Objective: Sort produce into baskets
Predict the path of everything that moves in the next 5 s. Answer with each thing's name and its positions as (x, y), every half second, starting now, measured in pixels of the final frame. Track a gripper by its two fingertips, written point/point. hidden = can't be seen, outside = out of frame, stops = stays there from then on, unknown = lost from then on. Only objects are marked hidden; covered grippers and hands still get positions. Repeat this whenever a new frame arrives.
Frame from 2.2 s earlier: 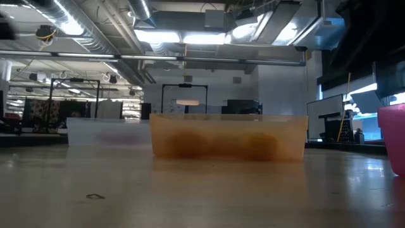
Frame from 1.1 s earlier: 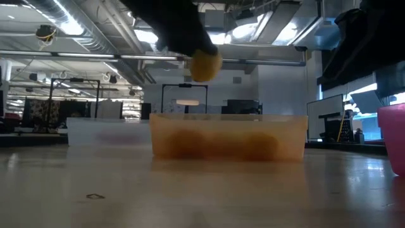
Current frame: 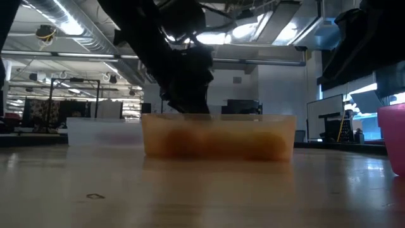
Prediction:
reddish sweet potato: hidden hidden hidden hidden hidden hidden hidden hidden (128, 70) (131, 102) (128, 127)
robot's left gripper: (202, 121)/(211, 123) (186, 53)/(189, 41) (64, 32)/outside outside outside outside outside (130, 40)/(130, 39) (150, 59)/(152, 61) (158, 89)/(160, 90) (140, 117)/(142, 119)
robot's right gripper: (338, 82)/(326, 78) (338, 82)/(326, 78) (338, 82)/(326, 78) (333, 80)/(322, 74) (328, 77)/(318, 71) (328, 77)/(317, 71) (327, 76)/(317, 70) (308, 62)/(304, 58) (280, 69)/(283, 66) (274, 76)/(277, 71) (262, 79)/(268, 75)

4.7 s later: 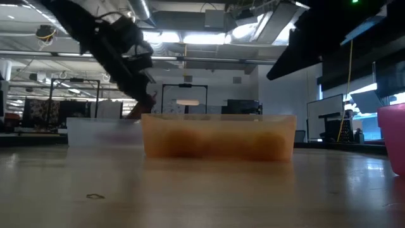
reddish sweet potato: (133, 117) (127, 129) (125, 134) (124, 138) stops
robot's left gripper: (150, 105)/(153, 107) (141, 115)/(145, 117) (148, 91)/(151, 90) (134, 67)/(125, 56) (76, 45)/(48, 18) (2, 16)/outside (0, 43)/outside outside outside outside outside
robot's right gripper: (268, 77)/(273, 73) (256, 80)/(263, 76) (255, 82)/(262, 79) (256, 83)/(262, 79) (257, 85)/(262, 81) (262, 92)/(264, 89) stops

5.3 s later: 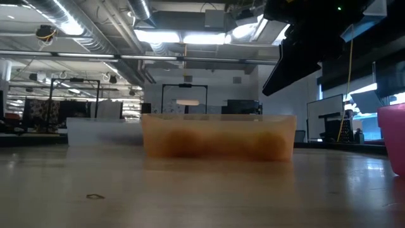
yellow lemon: (229, 144) (229, 144) (229, 144) (229, 144) (229, 144) (227, 144) (225, 144) (223, 144) (219, 145) stops
translucent orange basket: (218, 137) (218, 137) (218, 137) (218, 137) (218, 137) (216, 137) (214, 137) (213, 137) (207, 137) stops
yellow lemon: hidden hidden (13, 75) (144, 44) (166, 84) (160, 106) (156, 116) (156, 124) (150, 139) stops
robot's left gripper: outside outside (20, 80)/outside (149, 43)/(146, 36) (171, 82)/(174, 80) (162, 104)/(164, 102) (163, 99)/(165, 97) (164, 94)/(166, 95) (161, 104)/(162, 106) (136, 43)/(126, 24) outside
robot's right gripper: (263, 94)/(264, 90) (263, 94)/(264, 90) (264, 94)/(265, 91) (266, 95)/(266, 92) (267, 96)/(267, 92) (267, 96)/(267, 92) (267, 96)/(267, 92) (267, 96)/(267, 92) (267, 103)/(267, 99) (267, 103)/(268, 99) (262, 99)/(262, 96)

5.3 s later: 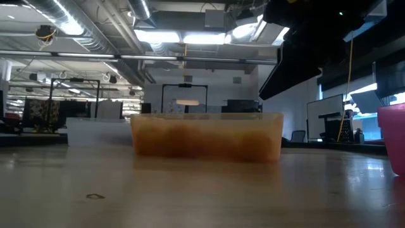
round brown potato: hidden hidden hidden hidden hidden hidden hidden hidden hidden (133, 15) (195, 1)
robot's right gripper: (260, 97)/(260, 94) (260, 97)/(257, 93) (258, 91)/(253, 86) (258, 91)/(253, 86) (258, 91)/(253, 86) (258, 91)/(253, 86) (258, 91)/(253, 86) (267, 92)/(259, 88) (286, 45)/(275, 53) (264, 9)/(260, 27) outside/(219, 20)

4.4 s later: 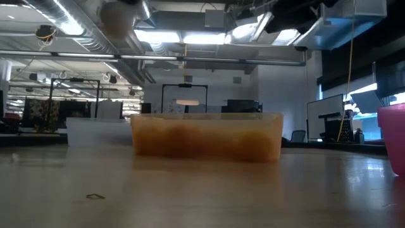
round brown potato: (118, 19) (195, 1) hidden (201, 2) (256, 6) hidden hidden hidden hidden hidden hidden
robot's left gripper: (133, 4)/(133, 4) outside outside outside outside (170, 1)/outside (173, 6)/outside (173, 6)/outside (175, 5)/outside (184, 34)/(182, 32) (163, 23)/(163, 22)
robot's right gripper: (273, 14)/(267, 31) outside/(227, 20) outside outside outside outside outside outside outside (365, 80)/(359, 82) (298, 77)/(298, 77)

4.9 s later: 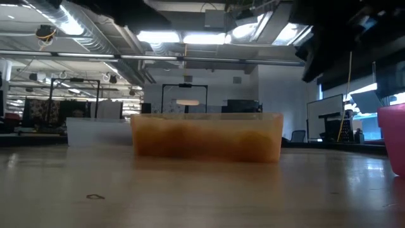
robot's left gripper: (171, 25)/(171, 25) (133, 28)/(133, 28) (122, 34)/(121, 33) (121, 36)/(121, 36) (124, 26)/(123, 25) (131, 38)/(130, 37) (131, 35)/(131, 34) (131, 35)/(131, 35) stops
robot's right gripper: (305, 80)/(305, 81) (296, 54)/(295, 54) (314, 64)/(314, 65) (326, 58)/(326, 58) (321, 61)/(321, 61) (354, 101)/(354, 101) (395, 143)/(398, 138) outside/(404, 136) outside outside (378, 141)/(367, 136)

